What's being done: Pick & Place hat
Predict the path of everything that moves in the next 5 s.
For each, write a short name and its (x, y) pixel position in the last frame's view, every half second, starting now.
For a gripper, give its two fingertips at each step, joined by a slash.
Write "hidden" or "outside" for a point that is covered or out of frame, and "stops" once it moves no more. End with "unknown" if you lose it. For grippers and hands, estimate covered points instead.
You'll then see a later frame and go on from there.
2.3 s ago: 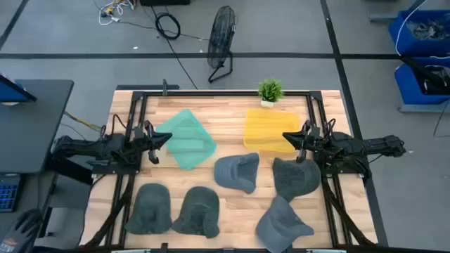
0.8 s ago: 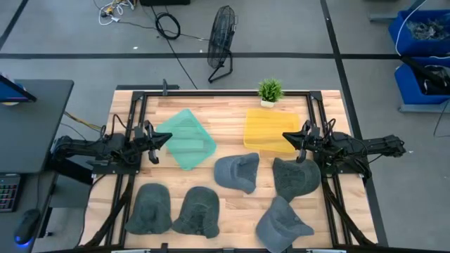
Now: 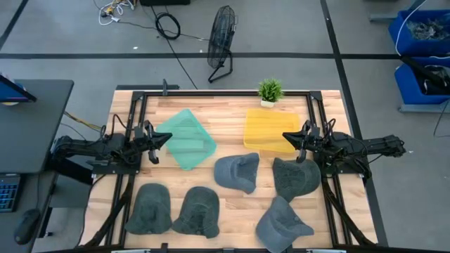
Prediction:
robot's left gripper: (172, 135)/(172, 135) (172, 135)/(172, 135) (170, 133)/(170, 133) (170, 132)/(170, 132) (167, 125)/(167, 126) (167, 127)/(167, 127) (166, 129)/(167, 133) (162, 127)/(163, 133) (161, 126)/(162, 132) (161, 123)/(162, 130) (180, 123)/(182, 130)
robot's right gripper: (282, 135)/(282, 134) (282, 135)/(282, 134) (282, 135)/(282, 134) (282, 135)/(282, 134) (282, 135)/(282, 134) (282, 135)/(282, 134) (282, 135)/(282, 134) (283, 132)/(283, 131) (288, 135)/(289, 131) (281, 136)/(282, 128) (283, 158)/(286, 151)

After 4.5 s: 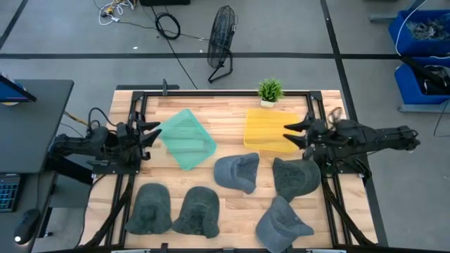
dark green cap: (296, 179) (296, 179) (296, 176) (296, 180) (283, 162) (277, 133) (278, 124) (277, 128) (277, 131) (278, 132) (281, 135)
yellow plastic tray: (271, 131) (271, 131) (271, 131) (272, 130) (272, 130) (272, 130) (273, 130) (274, 131) (275, 132) (275, 134) (278, 137)
blue-grey cap: (282, 226) (282, 226) (282, 226) (281, 226) (275, 228) (271, 230) stops
robot's left gripper: (161, 123)/(162, 130) (180, 123)/(182, 130) (184, 123)/(186, 130) stops
robot's right gripper: (281, 136)/(282, 128) (283, 158)/(286, 151) (291, 171)/(296, 166) (294, 167)/(296, 165) (282, 164)/(282, 164) (282, 115)/(283, 115) (278, 125)/(279, 124) (276, 125)/(280, 121) (273, 114)/(276, 110) (273, 119)/(273, 119) (274, 130)/(274, 130)

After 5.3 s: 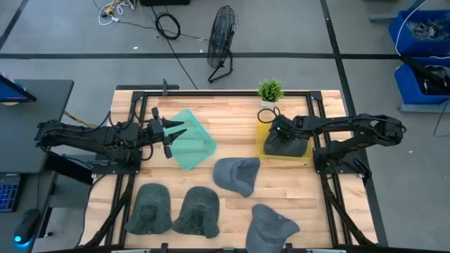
dark green cap: (198, 213) (198, 213) (198, 213) (198, 213) (198, 213) (198, 214) (199, 216) (200, 217) (204, 200) (212, 148) (216, 127)
robot's left gripper: (184, 123)/(186, 129) (184, 123)/(187, 129) (191, 146)/(190, 153) (199, 173)/(197, 181) (194, 198)/(193, 205) (191, 203)/(190, 211) (193, 205)/(193, 213) (193, 210)/(192, 215) (198, 198)/(198, 199) (203, 145)/(203, 145) (207, 124)/(207, 125)
robot's right gripper: (280, 133)/(280, 133) (268, 121)/(268, 121) (249, 124)/(249, 124) (250, 129)/(252, 124) (251, 130)/(253, 124) (251, 130)/(254, 125) (251, 131)/(254, 125) (252, 131)/(254, 125) (243, 137)/(244, 133) (237, 134)/(238, 127) (218, 135)/(218, 124)

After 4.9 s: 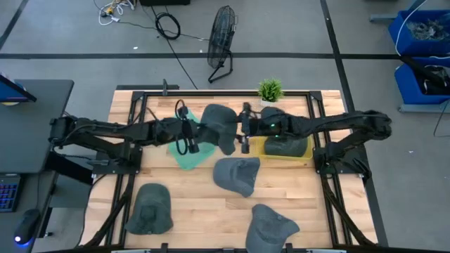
dark green cap: (217, 128) (213, 122) (210, 126) (224, 123) (260, 123) (281, 134) stops
robot's left gripper: (207, 126)/(207, 126) (207, 124)/(207, 124) (208, 129)/(208, 130) (208, 127)/(208, 130) (206, 124)/(208, 129) (206, 125)/(207, 130) (206, 125)/(207, 130) (205, 126)/(206, 132) (196, 139)/(197, 145) (171, 181)/(171, 186) (148, 202)/(149, 207)
robot's right gripper: (222, 133)/(223, 123) (211, 129)/(213, 120) (214, 125)/(214, 122) (226, 118)/(226, 118) (278, 113)/(279, 113) (287, 132)/(288, 132) (292, 128)/(292, 128) (287, 132)/(292, 131) (272, 118)/(276, 116) (239, 121)/(243, 117) (238, 122)/(241, 118)

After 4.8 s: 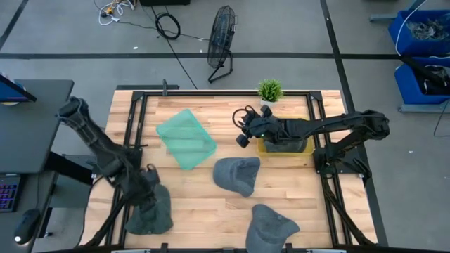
dark green cap: (150, 210) (153, 208) (159, 204) (167, 201) (174, 198) (175, 196) (180, 179) (195, 145) (225, 130) (219, 123) (224, 128)
robot's left gripper: (153, 197)/(155, 201) (147, 201)/(147, 206) (156, 200)/(156, 200) (173, 188)/(173, 189) (163, 197)/(168, 202) (162, 198)/(163, 199) (168, 177)/(168, 177) (188, 139)/(188, 139) (218, 123)/(218, 123) (220, 126)/(220, 127) (216, 120)/(216, 120)
robot's right gripper: (238, 122)/(241, 118) (238, 121)/(241, 118) (232, 127)/(234, 123) (227, 130)/(228, 126) (228, 125)/(231, 119) (228, 126)/(231, 120) (221, 135)/(221, 130) (219, 136)/(219, 130) (221, 131)/(222, 126) (228, 124)/(232, 115) (218, 134)/(221, 125)

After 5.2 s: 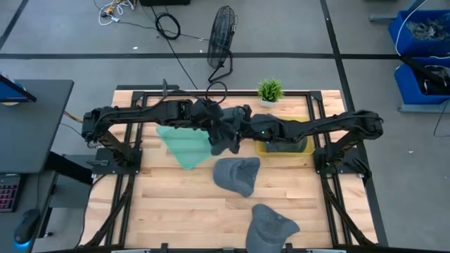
dark green cap: (226, 130) (222, 131) (224, 131) (237, 123) (267, 122) (284, 128) (284, 131) (282, 130) stops
robot's left gripper: (220, 123)/(220, 123) (220, 123)/(220, 124) (220, 124)/(220, 124) (219, 121)/(220, 126) (204, 109)/(206, 114) (200, 104)/(203, 109) (200, 104)/(202, 109) (196, 112)/(199, 117) (182, 121)/(185, 126) (178, 127)/(181, 131) (178, 127)/(181, 131)
robot's right gripper: (219, 129)/(222, 121) (225, 126)/(228, 119) (230, 125)/(230, 125) (236, 123)/(237, 123) (288, 112)/(288, 111) (295, 131)/(295, 131) (295, 134)/(298, 135) (287, 125)/(292, 123) (256, 160)/(255, 156) (244, 164)/(243, 159) (239, 170)/(238, 161)

